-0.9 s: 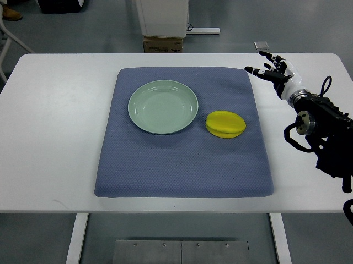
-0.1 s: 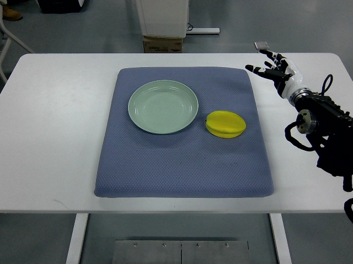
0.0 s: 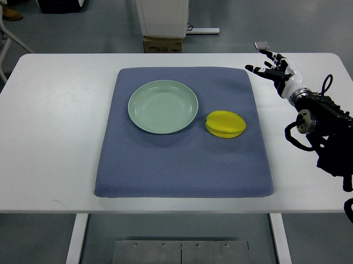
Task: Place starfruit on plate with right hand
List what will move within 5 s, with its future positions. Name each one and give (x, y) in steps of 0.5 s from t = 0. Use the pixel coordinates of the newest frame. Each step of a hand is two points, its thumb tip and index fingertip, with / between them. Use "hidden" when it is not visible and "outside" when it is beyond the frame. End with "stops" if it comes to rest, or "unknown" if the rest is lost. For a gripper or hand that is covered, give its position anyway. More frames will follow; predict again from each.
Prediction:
yellow starfruit: (226, 124) (226, 124) (226, 124) (226, 124) (226, 124) (226, 124) (226, 124) (226, 124) (228, 118) (230, 110) (226, 91)
right robot hand: (245, 67)/(260, 51) (247, 66)/(261, 50) (248, 66)/(262, 49) (244, 66)/(256, 48) (223, 84)/(227, 55) (208, 107)/(200, 76) (213, 123)/(202, 93) (219, 138)/(205, 110) (222, 134)/(208, 109) (225, 125)/(212, 104) (220, 105)/(209, 84)

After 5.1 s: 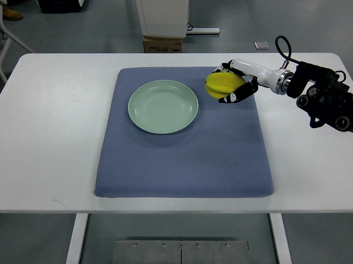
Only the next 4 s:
yellow starfruit: (225, 86) (191, 77) (166, 91) (173, 99) (176, 105) (171, 113) stops
right robot hand: (219, 101)/(208, 79) (185, 93)/(174, 71) (161, 107)/(150, 83) (169, 115)/(158, 91) (172, 120)/(162, 97) (175, 123)/(164, 97) (173, 111)/(163, 84) (182, 89)/(182, 61) (217, 73)/(229, 54)

